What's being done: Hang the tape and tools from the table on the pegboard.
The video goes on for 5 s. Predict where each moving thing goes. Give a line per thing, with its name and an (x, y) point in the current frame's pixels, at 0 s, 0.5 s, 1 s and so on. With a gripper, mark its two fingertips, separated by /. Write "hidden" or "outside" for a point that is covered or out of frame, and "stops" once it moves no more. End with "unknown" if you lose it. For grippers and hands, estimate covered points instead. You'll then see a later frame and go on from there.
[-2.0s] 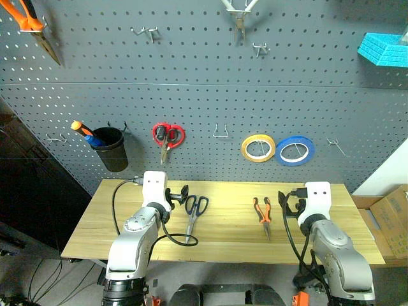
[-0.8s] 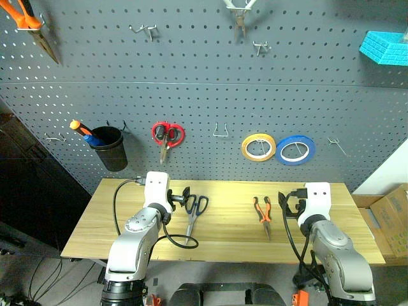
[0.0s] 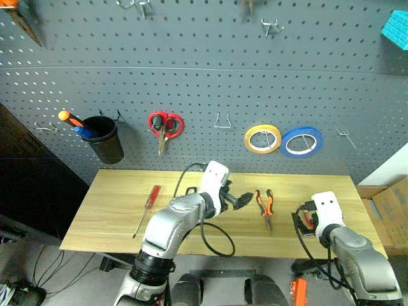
red tape roll: (316, 218) (316, 209) (315, 205) (315, 202) (317, 203) (325, 201) (354, 182) (364, 153) (342, 134) (334, 134) (332, 138)
orange and black pliers: (266, 210) hidden hidden (264, 194) (264, 194) (264, 195) (262, 198) (257, 200) (253, 201) (256, 201) (257, 201)
blue-handled scissors: (193, 207) (190, 201) (189, 198) (187, 197) (187, 197) (187, 197) (187, 200) (184, 206) (183, 209) (185, 208) (187, 207)
red-handled screwdriver: (147, 209) (140, 205) (138, 203) (136, 201) (136, 201) (137, 201) (137, 205) (136, 212) (134, 216) (136, 215) (139, 213)
left gripper: (230, 181)/(252, 194) (274, 205)/(297, 224) (275, 211)/(298, 229) (271, 210)/(295, 228) (272, 209)/(297, 225) (278, 197)/(303, 214) (299, 167)/(323, 188) (299, 151)/(324, 169) (293, 137)/(319, 153) (292, 136)/(318, 151) (291, 135)/(317, 150)
right gripper: (292, 214)/(320, 210) (302, 213)/(329, 210) (298, 209)/(325, 206) (294, 207)/(321, 202) (303, 204)/(318, 202) (312, 202)/(319, 201) (339, 184)/(345, 182) (341, 155)/(347, 154) (324, 137)/(330, 136) (318, 136)/(324, 135) (316, 140)/(328, 138)

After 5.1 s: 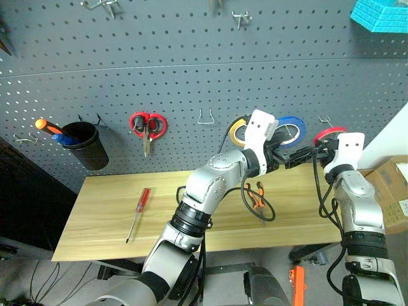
red tape roll: (331, 139) (330, 132) (335, 128) (348, 127) (354, 125) (356, 125) (357, 125) (356, 125) (355, 124) (357, 129) (353, 135)
orange and black pliers: (258, 201) (259, 199) (259, 196) (264, 195) (266, 193) (266, 193) (267, 192) (267, 189) (268, 183) (238, 142) (222, 88)
blue-handled scissors: (187, 207) (188, 203) (187, 200) (189, 196) (189, 193) (189, 193) (189, 193) (189, 193) (189, 193) (191, 193) (193, 195)
red-handled screwdriver: (139, 212) (139, 208) (138, 204) (139, 199) (138, 196) (138, 196) (138, 196) (138, 196) (138, 196) (138, 195) hidden
left gripper: (291, 135)/(317, 149) (267, 157)/(292, 170) (237, 186)/(261, 197) (217, 200)/(241, 209) (213, 207)/(237, 216) (215, 207)/(240, 217) (217, 208)/(242, 218) (215, 204)/(240, 213) (208, 196)/(233, 205) (186, 165)/(216, 172) (170, 141)/(204, 148)
right gripper: (316, 140)/(329, 138) (295, 161)/(321, 157) (272, 187)/(300, 182) (258, 196)/(284, 192) (257, 198)/(282, 195) (256, 197)/(279, 195) (259, 198)/(275, 196) (265, 198)/(273, 195) (270, 196)/(277, 193) (232, 154)/(241, 151) (214, 104)/(225, 101)

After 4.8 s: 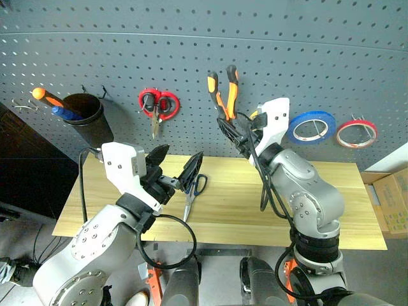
red tape roll: (357, 134) (348, 138) (349, 138) (351, 139) (351, 140) (351, 139) (351, 139) (350, 136) (352, 128) (351, 124) (346, 121)
orange and black pliers: (226, 104) (215, 65) (221, 76) (226, 86) (229, 95) (226, 100) (225, 103) (221, 101) (215, 94) (212, 89) (205, 89)
blue-handled scissors: (193, 194) (193, 196) (194, 196) (195, 195) (195, 195) (195, 195) (195, 195) (194, 195) (190, 191) (187, 189) (184, 190)
red-handled screwdriver: hidden hidden hidden hidden hidden hidden hidden (145, 197) (140, 193) (137, 192) (134, 194)
left gripper: (169, 145)/(203, 152) (173, 135)/(206, 142) (172, 132)/(205, 138) (171, 129)/(204, 134) (170, 127)/(203, 132) (171, 128)/(203, 134) (172, 130)/(204, 135) (174, 161)/(204, 163) (172, 189)/(203, 194) (171, 194)/(202, 202) (166, 193)/(193, 200)
right gripper: (218, 119)/(228, 117) (207, 81)/(220, 78) (214, 90)/(226, 87) (221, 98)/(232, 96) (224, 106)/(238, 103) (221, 113)/(243, 103) (216, 122)/(246, 105) (222, 175)/(237, 149) (218, 214)/(226, 182) (215, 216)/(222, 184) (215, 216)/(221, 183)

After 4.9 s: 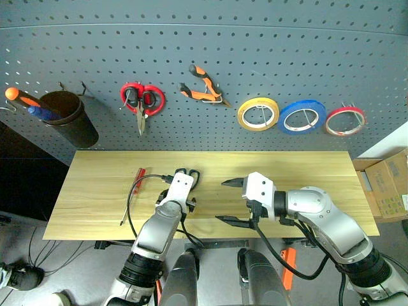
red tape roll: (345, 121) (349, 122) (349, 123) (350, 123) (356, 126) (350, 130) (347, 131) (346, 131) (345, 131) stops
orange and black pliers: (205, 89) (208, 89) (208, 89) (209, 88) (214, 88) (215, 96) (217, 96) (216, 97) stops
blue-handled scissors: (184, 190) (185, 190) (185, 189) (176, 185) (178, 164) (173, 136) (164, 137) (157, 128) (154, 122) (157, 118) (156, 117)
red-handled screwdriver: (133, 194) (136, 192) (136, 192) (136, 192) (138, 190) (140, 194) (142, 195) (141, 196) hidden hidden hidden
left gripper: (164, 193)/(194, 200) (175, 197)/(189, 201) (180, 198)/(186, 200) (173, 194)/(179, 195) (177, 176)/(182, 177) (171, 152)/(179, 152) (165, 156)/(172, 156) (159, 147)/(166, 148) (156, 142)/(163, 142) (157, 138)/(165, 138) (151, 135)/(174, 136)
right gripper: (215, 216)/(221, 184) (216, 214)/(222, 182) (218, 212)/(224, 181) (219, 204)/(228, 175) (216, 175)/(232, 152) (207, 133)/(228, 112) stops

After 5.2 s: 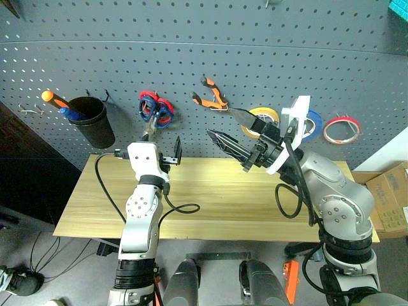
red tape roll: (342, 130) (342, 130) (345, 127) (351, 122) (357, 116) (359, 112) (359, 112) (355, 110) (355, 110) (355, 115) (350, 124)
orange and black pliers: (213, 98) (213, 98) (213, 94) (212, 86) (211, 79) (208, 74) (207, 74) (203, 74) (203, 74) (209, 78) (214, 88)
blue-handled scissors: (154, 117) (150, 117) (154, 114) (151, 108) (142, 100) (141, 97) (143, 98) (135, 98) (133, 98) (144, 100) (152, 107)
red-handled screwdriver: hidden hidden hidden (138, 188) (135, 186) (132, 184) (132, 185) (133, 187) (140, 189) (160, 182) (163, 153)
left gripper: (147, 134)/(178, 136) (151, 140)/(183, 142) (144, 166)/(175, 170) (129, 197)/(159, 203) (120, 205)/(151, 212) (121, 191)/(152, 197) (125, 178)/(153, 183) (133, 175)/(147, 179) (142, 175)/(151, 179) (162, 166)/(171, 169) (164, 134)/(175, 136)
right gripper: (207, 130)/(228, 108) (208, 135)/(229, 113) (201, 158)/(221, 135) (184, 178)/(206, 154) (179, 184)/(201, 162) (182, 183)/(204, 162) (185, 182)/(207, 161) (189, 183)/(211, 163) (191, 183)/(213, 163) (197, 174)/(218, 153) (205, 154)/(222, 131)

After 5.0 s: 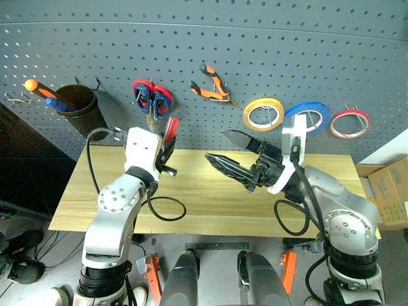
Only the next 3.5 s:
red tape roll: (350, 124) (342, 133) (339, 135) (339, 135) (339, 136) (338, 135) (337, 135) (333, 134)
orange and black pliers: (214, 88) (217, 97) (217, 101) (217, 102) (217, 103) (216, 102) (216, 102) (213, 102)
blue-handled scissors: (152, 107) (163, 114) (162, 117) (162, 118) (161, 117) (162, 118) (162, 118) (157, 119)
red-handled screwdriver: (163, 153) (144, 67) (94, 29) (84, 45) (76, 59) (106, 112) (105, 115) (100, 116)
left gripper: (164, 134)/(175, 136) (138, 45)/(156, 50) (85, 5)/(104, 6) (73, 25)/(90, 25) (66, 44)/(80, 43) (60, 52)/(99, 50) (80, 60)/(120, 59) (135, 96)/(168, 97)
right gripper: (205, 154)/(222, 131) (198, 99)/(221, 84) (194, 84)/(218, 73) (191, 84)/(216, 73) (189, 85)/(216, 75) (192, 87)/(218, 77) (199, 94)/(224, 82) (216, 112)/(242, 99)

